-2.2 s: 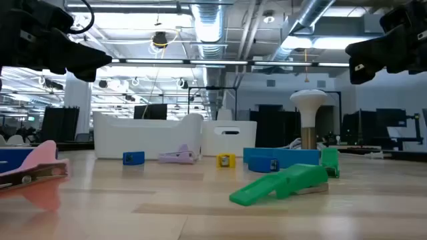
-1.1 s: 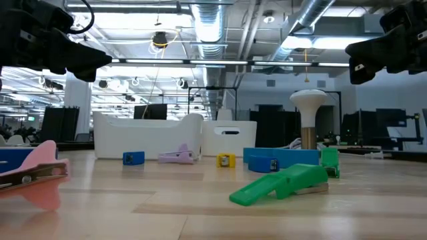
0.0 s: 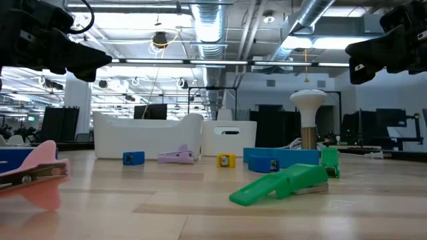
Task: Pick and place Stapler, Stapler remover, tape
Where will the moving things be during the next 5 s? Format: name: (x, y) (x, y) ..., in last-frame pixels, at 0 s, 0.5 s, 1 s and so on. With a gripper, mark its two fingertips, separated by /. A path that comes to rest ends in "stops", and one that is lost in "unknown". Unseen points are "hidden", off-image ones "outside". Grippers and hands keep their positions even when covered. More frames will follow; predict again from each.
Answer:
robot's left gripper: (110, 60)/(105, 57) (110, 60)/(105, 57) (110, 60)/(105, 57) (111, 57)/(105, 54) (111, 57)/(105, 54) (111, 56)/(105, 53) (111, 56)/(105, 52) (111, 54)/(106, 51) (116, 56)/(113, 53) stops
robot's right gripper: (347, 49)/(347, 50) (347, 49)/(347, 50) (346, 49)/(346, 49) (346, 45)/(346, 46) (346, 45)/(346, 45) (346, 45)/(346, 46) (347, 39)/(346, 39) (335, 47)/(335, 47) (322, 53)/(322, 53) (287, 65)/(287, 65) (281, 108)/(281, 108)

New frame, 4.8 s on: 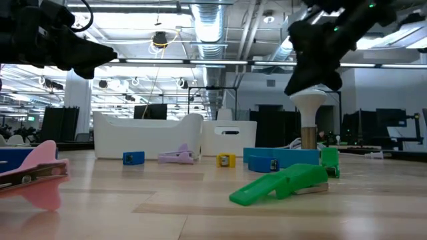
light blue tape roll: (260, 156) (260, 156) (260, 156) (264, 134) (269, 106) (274, 78) (314, 77) (369, 75) hidden hidden hidden
robot's left gripper: (116, 56)/(113, 53) (117, 58)/(113, 54) (119, 72)/(115, 70) stops
robot's right gripper: (285, 96)/(285, 96) (271, 112)/(274, 115) (267, 143)/(277, 146) (264, 159)/(270, 160) (262, 140)/(263, 141) (275, 82)/(276, 83) (288, 74)/(289, 75) (372, 88)/(373, 90) outside outside outside

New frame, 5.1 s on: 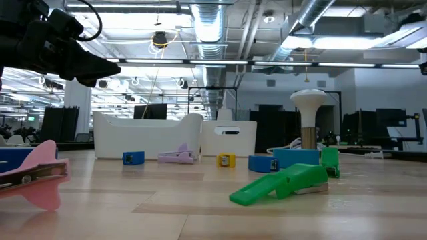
robot's left gripper: (120, 71)/(117, 68) (120, 71)/(117, 68) (120, 71)/(117, 68) (120, 71)/(117, 68) (120, 73)/(117, 70) (121, 81)/(117, 78) (121, 84)/(118, 82) stops
robot's right gripper: outside outside (378, 49)/(378, 63) (291, 18)/(285, 29) (270, 58)/(262, 59) (298, 106)/(290, 105) (303, 108)/(298, 109) (310, 108)/(301, 108) (320, 145)/(304, 141) (345, 145)/(312, 137) (340, 141)/(306, 133)

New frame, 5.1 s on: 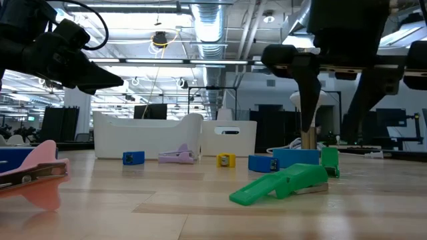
green stapler: (330, 162) (330, 162) (330, 162) (295, 135) (263, 108) (235, 81) (219, 76) (223, 103) (226, 130) hidden hidden
robot's right gripper: (340, 141)/(307, 133) (342, 140)/(308, 132) (341, 170)/(310, 160) (323, 161)/(314, 158) (251, 87)/(246, 86) (218, 57)/(218, 56) (217, 77)/(217, 76) (221, 123)/(221, 122) (226, 133)/(226, 132) (229, 134)/(230, 134) (228, 132)/(229, 131)

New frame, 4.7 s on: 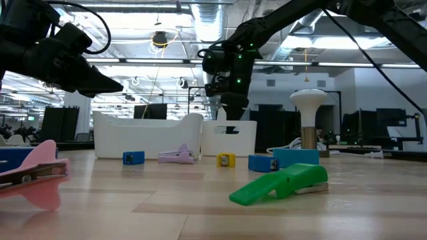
robot's left gripper: (122, 89)/(120, 87) (122, 89)/(120, 87) (122, 89)/(120, 88) (122, 89)/(120, 87) (123, 88)/(120, 86) (123, 86)/(121, 84) (107, 90)/(107, 90) (57, 80)/(57, 79) (24, 93)/(23, 93) (32, 98)/(31, 98) (70, 78)/(70, 78)
robot's right gripper: (227, 134)/(228, 133) (226, 118)/(227, 117) (233, 58)/(233, 58) (263, 34)/(263, 34) (279, 43)/(279, 43) (288, 59)/(288, 60) (288, 62)/(288, 62) (288, 67)/(288, 67) stops

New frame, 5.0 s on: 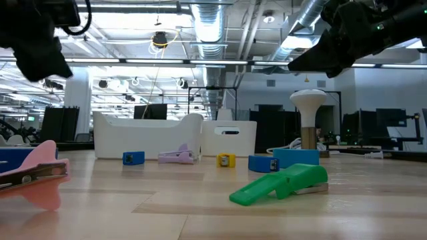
white staple remover: (9, 149) (9, 149) (9, 149) (9, 149) (9, 149) (11, 145) (32, 128) (98, 110) (138, 111) hidden hidden
robot's left gripper: (70, 78)/(70, 78) (25, 111)/(25, 111) (35, 97)/(32, 93) (17, 127)/(11, 120) (16, 155)/(10, 148) (19, 165)/(16, 160) (64, 127)/(62, 124) (140, 78)/(140, 77) (144, 124)/(144, 124) (147, 135)/(149, 134) (154, 87)/(155, 85)

